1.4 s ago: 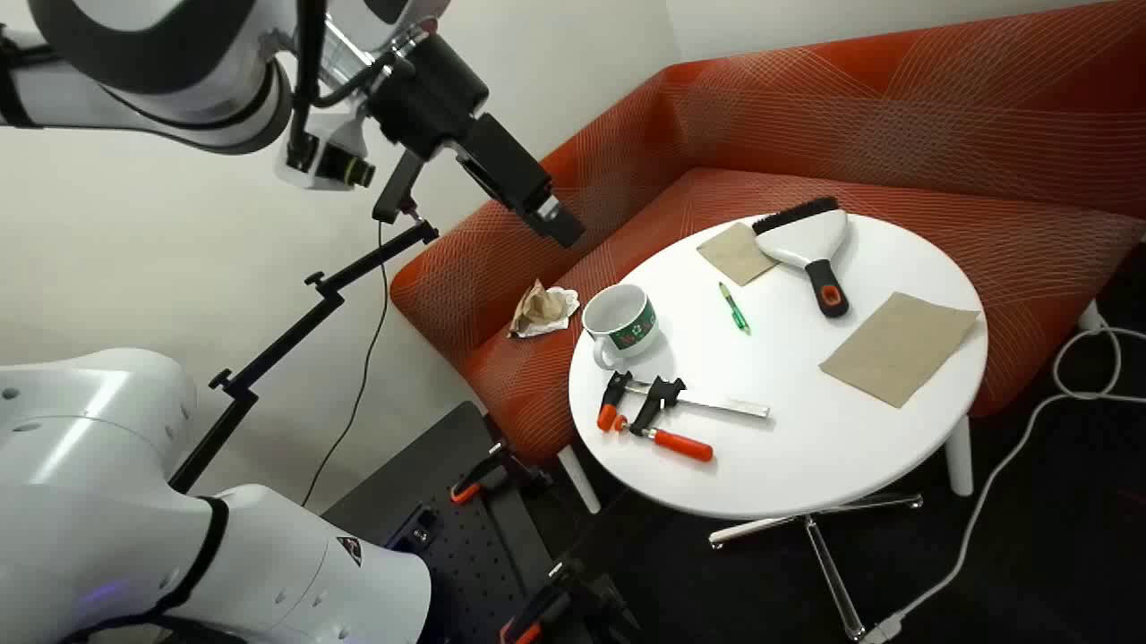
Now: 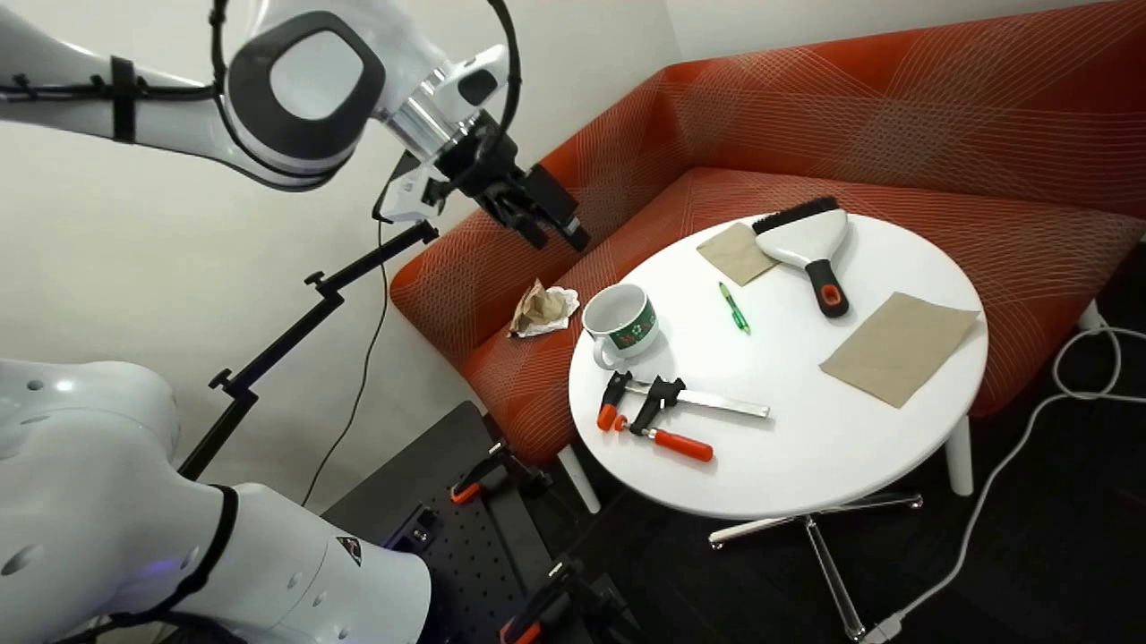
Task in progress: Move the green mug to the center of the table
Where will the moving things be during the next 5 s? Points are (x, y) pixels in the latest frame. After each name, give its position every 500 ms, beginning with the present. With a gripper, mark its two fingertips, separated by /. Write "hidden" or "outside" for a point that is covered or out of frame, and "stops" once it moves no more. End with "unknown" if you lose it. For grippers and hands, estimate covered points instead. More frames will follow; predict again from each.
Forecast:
green and white mug: (620, 324) (620, 324) (620, 324) (620, 324) (620, 324) (620, 324) (621, 323) (623, 323) (640, 316) (692, 297) (734, 292)
gripper: (584, 243)/(546, 244) (608, 252)/(566, 253) (615, 257)/(573, 257) (627, 273)/(585, 273) (653, 304)/(610, 300) (662, 322)/(621, 314) (658, 325)/(635, 320) (654, 323)/(650, 322) (672, 319)/(667, 318) (731, 296)/(726, 294) (769, 299)/(764, 296)

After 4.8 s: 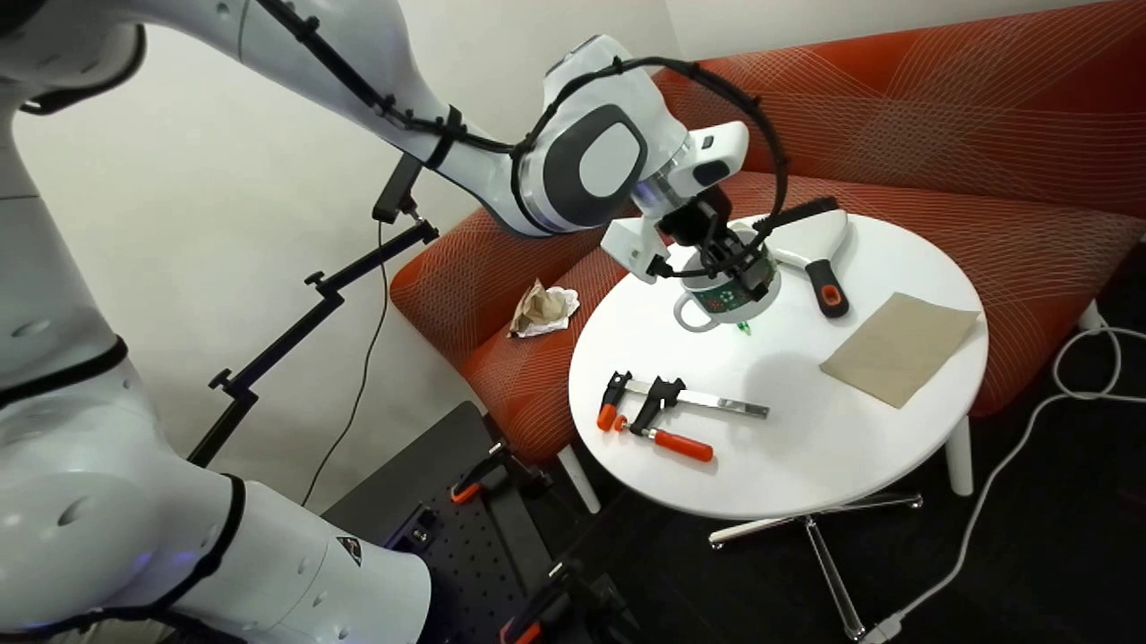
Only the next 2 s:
green and white mug: (727, 284) (743, 303) (760, 322) (768, 331) (772, 334)
gripper: (761, 294)/(757, 291) (777, 307)/(774, 305) (792, 339)/(788, 336) (796, 351)/(790, 345) (795, 344)/(770, 321)

